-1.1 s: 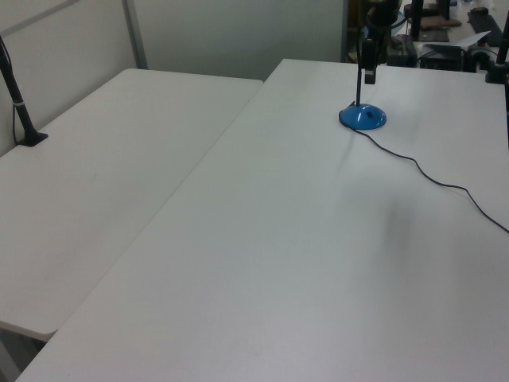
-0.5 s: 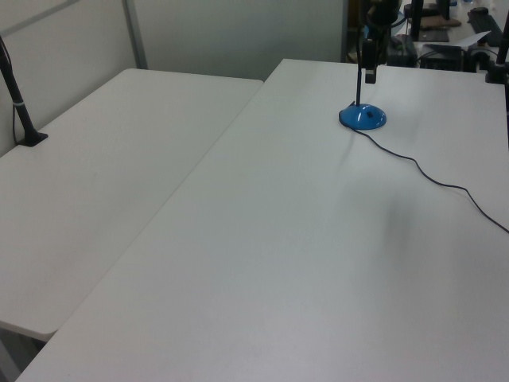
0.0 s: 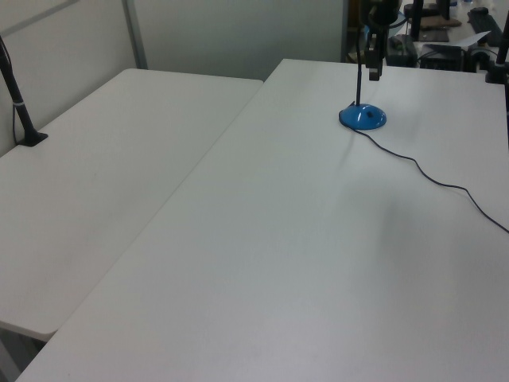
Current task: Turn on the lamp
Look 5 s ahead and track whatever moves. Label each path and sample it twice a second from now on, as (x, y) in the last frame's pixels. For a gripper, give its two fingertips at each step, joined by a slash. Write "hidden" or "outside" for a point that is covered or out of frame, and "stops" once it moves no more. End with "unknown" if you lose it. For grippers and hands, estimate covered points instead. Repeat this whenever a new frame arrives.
gripper: (377, 75)/(374, 80) (375, 75)/(375, 76) (370, 87)/(370, 87) (379, 104)/(379, 104) (377, 107)/(377, 107) (370, 110)/(370, 110) (366, 112)/(366, 112) (363, 111)/(363, 111) (348, 121)/(348, 121) (364, 95)/(363, 96) (375, 80)/(371, 92)

